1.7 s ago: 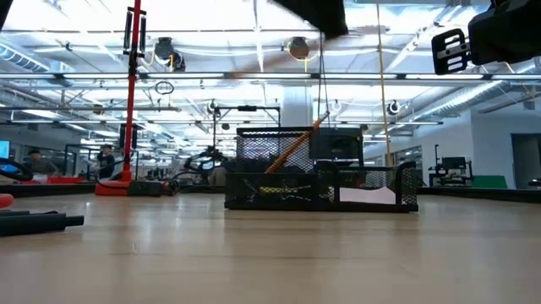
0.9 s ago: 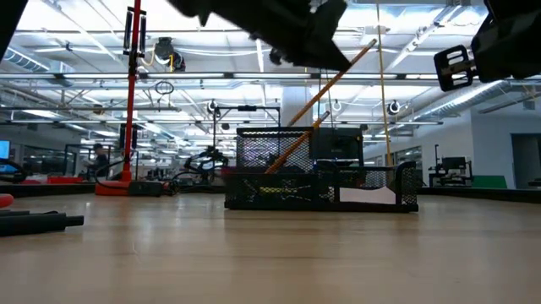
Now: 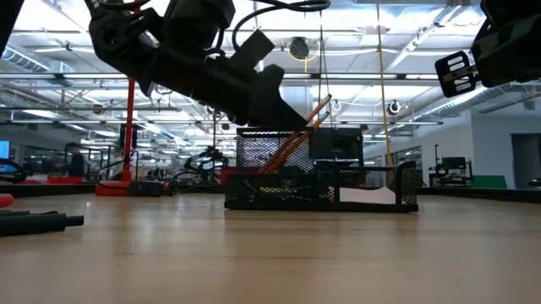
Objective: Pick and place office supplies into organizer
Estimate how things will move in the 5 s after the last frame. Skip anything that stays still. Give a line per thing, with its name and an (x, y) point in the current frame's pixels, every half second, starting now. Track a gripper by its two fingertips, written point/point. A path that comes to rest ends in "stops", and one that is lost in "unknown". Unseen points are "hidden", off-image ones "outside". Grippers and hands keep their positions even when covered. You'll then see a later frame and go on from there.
robot's left gripper: (305, 125)/(307, 125) (315, 106)/(322, 103) (286, 16)/(296, 7) outside outside (137, 4)/(137, 4) (94, 14)/(94, 14) (56, 78)/(56, 78) (127, 68)/(127, 68) (126, 46)/(126, 46) (127, 72)/(124, 70)
robot's right gripper: (483, 62)/(483, 62) (483, 62)/(483, 62) (484, 60)/(484, 60) outside (449, 13)/(449, 13) (411, 35)/(411, 35) (430, 10)/(430, 10) (428, 19)/(428, 19) (420, 28)/(420, 28) stops

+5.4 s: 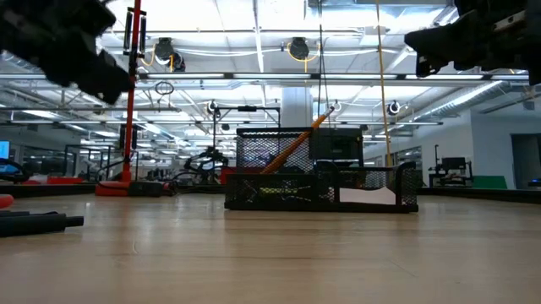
robot's left gripper: (132, 87)/(130, 85) (47, 112)/(39, 108) (11, 186)/outside (24, 188)/outside (6, 228)/outside outside outside (2, 204)/outside outside outside outside
robot's right gripper: (408, 36)/(408, 36) (412, 34)/(412, 34) (417, 26)/(417, 26) stops

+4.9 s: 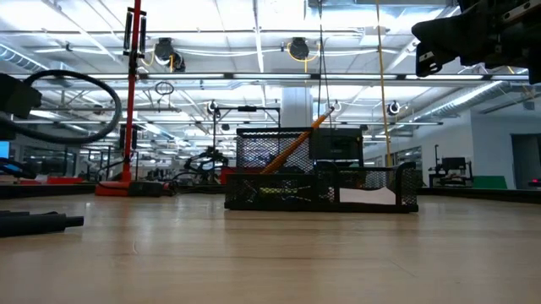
red-handled scissors: hidden hidden (34, 131) (108, 93) (190, 73) (247, 60) (265, 59) (280, 64) (287, 94) (291, 121) (288, 132)
robot's left gripper: outside outside (43, 147)/(42, 147) (164, 61)/(163, 61) (232, 21)/(232, 21) (246, 33)/(246, 34) (250, 14)/(250, 14) (279, 32)/(280, 32) (299, 69)/(299, 69) (293, 82)/(293, 82) (293, 96)/(293, 97)

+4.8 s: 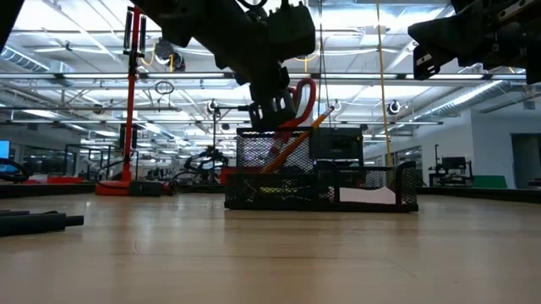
black mesh desk organizer: (320, 175) (320, 175) (309, 174) (314, 174) stops
robot's left gripper: (287, 93)/(287, 94) (301, 103)/(302, 104) (304, 121)/(304, 122) (305, 103)/(305, 116) (295, 68)/(294, 84) outside (55, 111)/(17, 101) (77, 117)/(45, 103) (86, 69)/(50, 38) (29, 179)/outside (63, 191)/(25, 183)
robot's right gripper: (410, 29)/(410, 29) (410, 29)/(410, 29) (410, 30)/(410, 30) (410, 30)/(410, 30) (410, 29)/(410, 29) (410, 36)/(410, 36) (409, 36)/(409, 36) (408, 38)/(408, 38) (420, 43)/(420, 43) (419, 31)/(419, 31) (418, 32)/(418, 32)

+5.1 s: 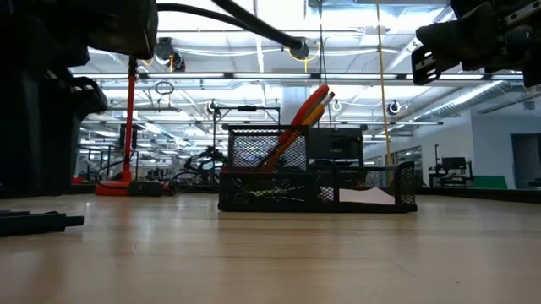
black pen: (27, 225) (27, 225) (13, 236) (11, 238) (18, 235) (27, 237) (93, 176) (197, 71) (275, 61) (286, 86) (283, 114)
black pen: (19, 218) (19, 218) (12, 220) (12, 220) (14, 224) (20, 231) (21, 228) (18, 218) stops
robot's left gripper: (64, 193)/(27, 188) (46, 253)/outside (21, 232)/outside (10, 235)/outside (10, 267)/outside (8, 274)/(3, 276) (104, 229)/(100, 230) (240, 55)/(240, 55) (311, 20)/(312, 20) (294, 78)/(294, 77) (298, 113)/(298, 113)

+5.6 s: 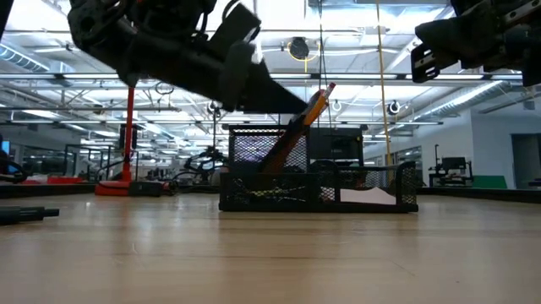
black pen: (12, 211) (12, 211) (12, 211) (12, 211) (11, 211) (8, 212) (9, 212) (25, 204) (108, 151) (238, 64) (281, 73)
robot's left gripper: (301, 108)/(307, 107) (252, 35)/(249, 27) (52, 122)/(32, 116) (21, 196)/outside (23, 197)/(4, 204) outside outside (28, 229)/(25, 231) (163, 141)/(162, 142) (279, 35)/(279, 33) (305, 42)/(305, 40)
robot's right gripper: (418, 28)/(418, 28) (418, 37)/(418, 37) stops

